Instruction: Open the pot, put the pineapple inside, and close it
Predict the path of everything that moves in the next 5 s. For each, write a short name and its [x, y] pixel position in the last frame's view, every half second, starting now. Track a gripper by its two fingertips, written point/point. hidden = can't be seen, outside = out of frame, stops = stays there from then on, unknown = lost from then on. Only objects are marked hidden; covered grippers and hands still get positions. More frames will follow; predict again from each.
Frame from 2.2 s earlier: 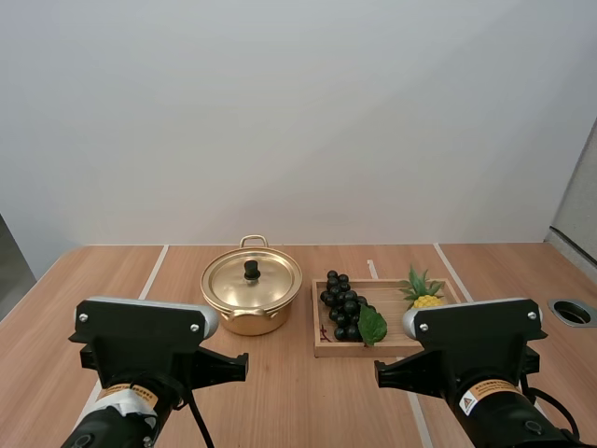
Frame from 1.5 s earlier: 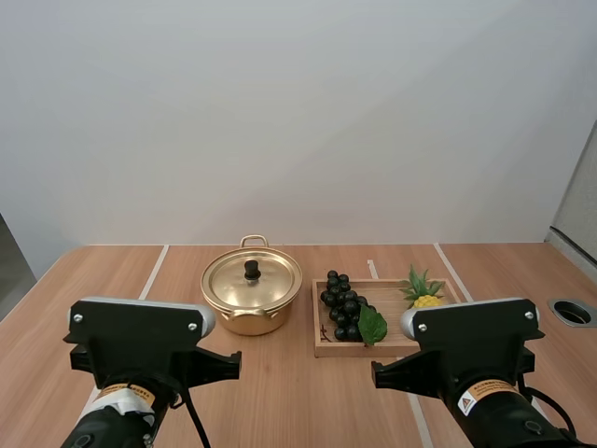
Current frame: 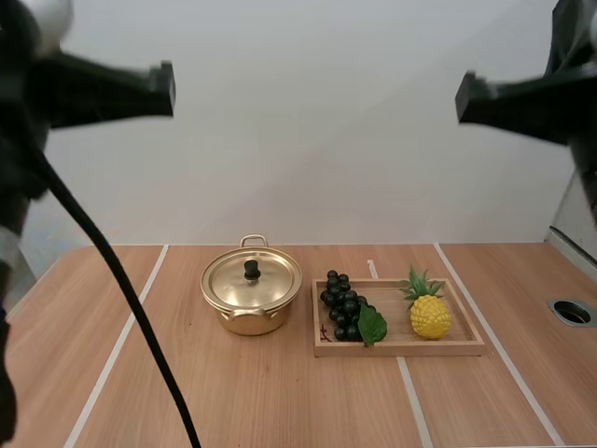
robot's left gripper: outside outside outside [196, 102]/[196, 102] [230, 177]/[230, 177] [234, 205]/[255, 209] [235, 234]/[267, 242] [234, 256]/[265, 270] [237, 261]/[266, 275] [243, 259]/[272, 273] [245, 266]/[272, 279]
robot's right gripper: outside outside [519, 49]/[519, 49] [480, 155]/[481, 155] [468, 181]/[468, 181] [463, 190]/[463, 190] [458, 194]/[458, 194] [457, 194]/[457, 194] [452, 194]/[452, 194] stops

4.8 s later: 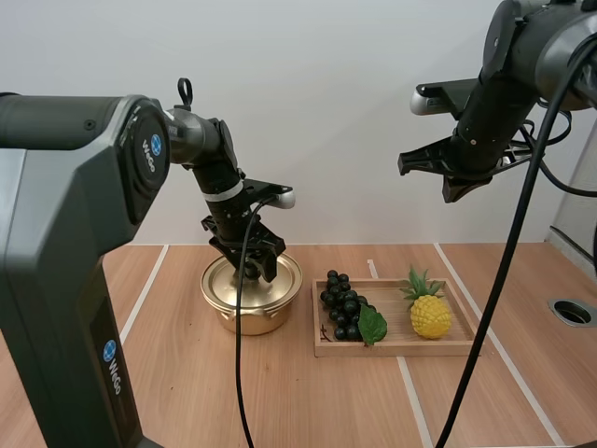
gold pot lid with black knob: [252, 279] [252, 279] [254, 215] [249, 150] [247, 142] [247, 147] stops
robot's left gripper: [244, 267]/[273, 280] [252, 270]/[264, 275] [254, 219]/[265, 224] [244, 126]/[258, 135] [244, 129]/[257, 137] [244, 132]/[257, 140] stops
robot's right gripper: [449, 196]/[449, 196] [449, 196]/[449, 196] [449, 208]/[449, 208] [443, 239]/[443, 239] [443, 265]/[443, 265] [410, 270]/[454, 268] [405, 283]/[450, 283] [407, 307]/[451, 305] [410, 321]/[454, 320] [409, 323]/[452, 322] [412, 322]/[449, 321]

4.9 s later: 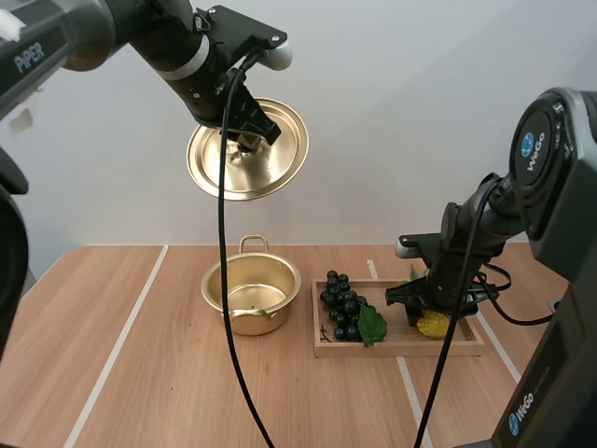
gold pot lid with black knob: [247, 149] [247, 143] [223, 7] [190, 0] stops
yellow toy pineapple: [430, 306] [436, 259] [434, 165] [313, 190] [263, 240] [254, 272] [253, 284] [254, 289] [257, 289] stops
robot's left gripper: [244, 135]/[257, 143] [243, 127]/[257, 135] outside outside outside outside outside outside outside outside outside
robot's right gripper: [412, 322]/[449, 321] [416, 276]/[453, 274] [410, 183]/[450, 178] [284, 212]/[319, 197] [248, 269]/[277, 248] [244, 294]/[270, 271] [244, 309]/[268, 286] [244, 313]/[267, 290] [253, 311]/[276, 289] [253, 312]/[279, 286] [251, 289]/[277, 262]

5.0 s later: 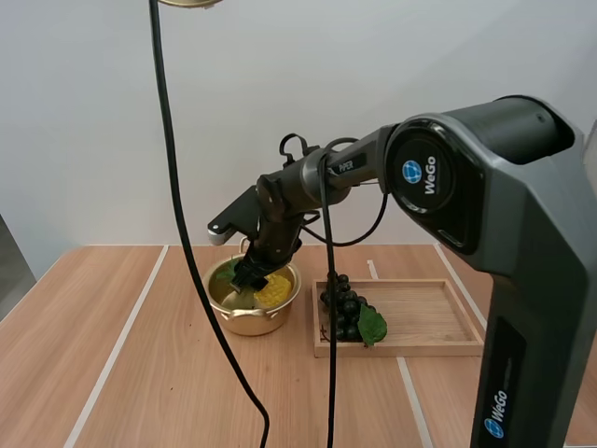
gold pot lid with black knob: [186, 0] [188, 0] [188, 0] [190, 0] [202, 0] [223, 0] [238, 57] [244, 147] [246, 213] [247, 244] [248, 262]
robot's left gripper: outside outside outside outside outside outside [231, 37]/[248, 42] [238, 140]/[253, 144] [241, 203]/[255, 207] [244, 236]/[257, 239] [246, 255]/[258, 259]
robot's right gripper: [251, 289]/[277, 262] [250, 277]/[276, 250] [297, 174]/[333, 151] [397, 70]/[450, 51] [448, 72]/[475, 65] [459, 80]/[465, 79] [458, 87]/[459, 87] [444, 142]/[444, 142] [438, 165]/[438, 165] [435, 171]/[435, 171] [434, 175]/[434, 175]

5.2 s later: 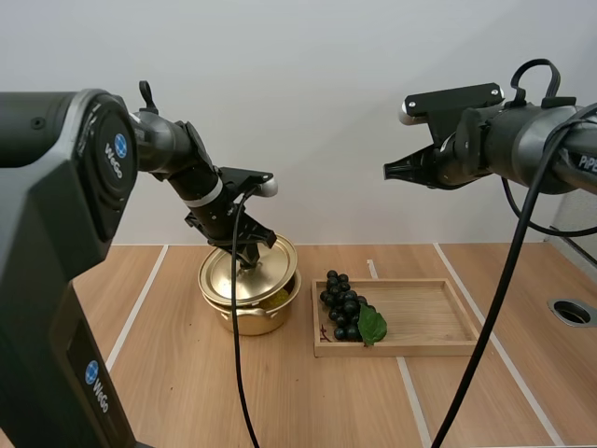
robot's left gripper: [246, 257]/[258, 261] [247, 260]/[258, 264] [249, 265]/[260, 268] [244, 265]/[267, 273] [242, 233]/[273, 244] [241, 173]/[271, 186] [231, 50]/[231, 50] outside [115, 37]/[115, 37] [138, 118]/[138, 118] [156, 164]/[156, 164]
robot's right gripper: [434, 172]/[434, 172] [434, 172]/[434, 172] [434, 172]/[434, 172] [434, 172]/[434, 172] [434, 172]/[434, 172] [434, 172]/[434, 172] [441, 134]/[441, 134] [481, 44]/[481, 44] outside [502, 67]/[502, 67] [472, 153]/[472, 153]

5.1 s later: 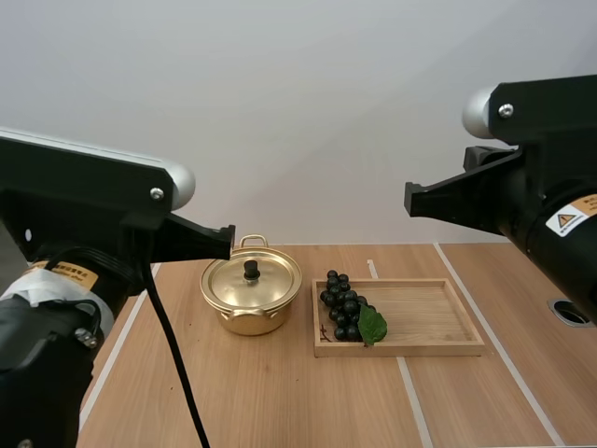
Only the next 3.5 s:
robot's left gripper: [161, 168]/[161, 168] [161, 230]/[161, 230] [177, 282]/[177, 282] [189, 313]/[189, 313] [186, 320]/[186, 320] [178, 319]/[178, 319] [175, 313]/[175, 313] [175, 314]/[175, 314]
robot's right gripper: [473, 156]/[473, 156] [444, 245]/[444, 245] [450, 299]/[450, 299] [444, 329]/[444, 329] [441, 340]/[441, 340] [441, 339]/[441, 339] [431, 339]/[431, 339] [427, 330]/[427, 330]

